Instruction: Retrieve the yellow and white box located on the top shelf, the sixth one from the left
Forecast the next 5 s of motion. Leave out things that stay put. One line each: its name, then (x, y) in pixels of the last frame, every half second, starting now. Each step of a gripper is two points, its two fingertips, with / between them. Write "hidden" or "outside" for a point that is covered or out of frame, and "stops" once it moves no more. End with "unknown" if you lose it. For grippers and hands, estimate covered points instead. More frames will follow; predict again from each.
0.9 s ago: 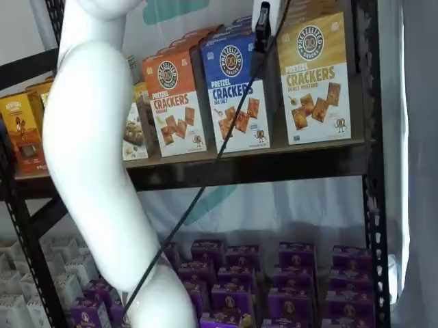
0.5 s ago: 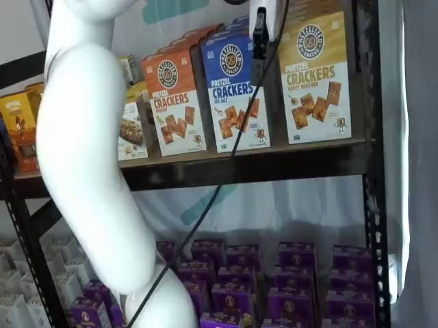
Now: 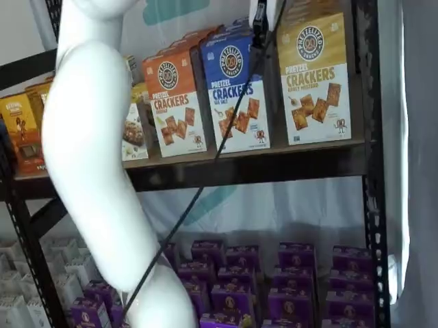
gripper: (257, 72)/(268, 76) (256, 46)/(268, 55) (270, 44)/(280, 53) (283, 42)/(291, 51) (292, 43)/(300, 52) (298, 45)/(304, 54) (297, 49)/(304, 56) (294, 50)/(302, 57) (292, 51)/(301, 55) stops

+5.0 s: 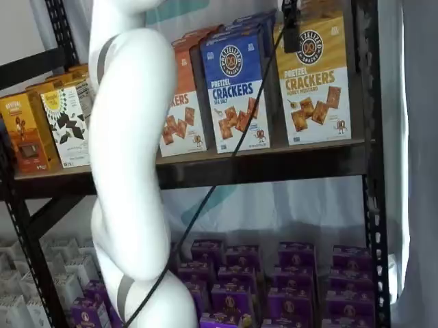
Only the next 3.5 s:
yellow and white pretzel cracker box: (314, 82) (314, 82) (314, 81) (311, 79) (305, 81) (291, 96) (270, 110) (255, 119)
gripper: (292, 52)/(300, 54) (293, 50)/(300, 53) (293, 49)/(300, 52) (290, 47)/(298, 50) (283, 48)/(292, 51) (266, 60)/(275, 62) (244, 73)/(255, 76) (230, 82)/(241, 84)

